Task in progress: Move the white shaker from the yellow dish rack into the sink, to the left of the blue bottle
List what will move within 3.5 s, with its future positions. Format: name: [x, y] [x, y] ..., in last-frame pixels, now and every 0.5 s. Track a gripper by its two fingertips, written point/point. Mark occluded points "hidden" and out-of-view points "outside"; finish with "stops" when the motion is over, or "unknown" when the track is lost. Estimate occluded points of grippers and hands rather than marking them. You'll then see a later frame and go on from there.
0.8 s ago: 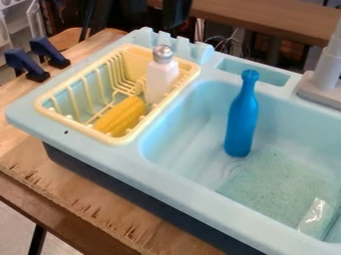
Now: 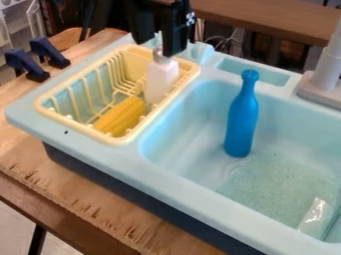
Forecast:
white shaker with silver cap: [161, 76] [162, 76] [163, 73] [190, 12] [233, 22] [229, 79] [202, 128] [175, 143]
black robot gripper: [142, 42]/[171, 55] [142, 69]/[170, 79] [144, 68]/[167, 76] outside [223, 22]/[263, 32] [201, 64]/[238, 79] [178, 114]/[208, 134] [155, 131]/[180, 147]

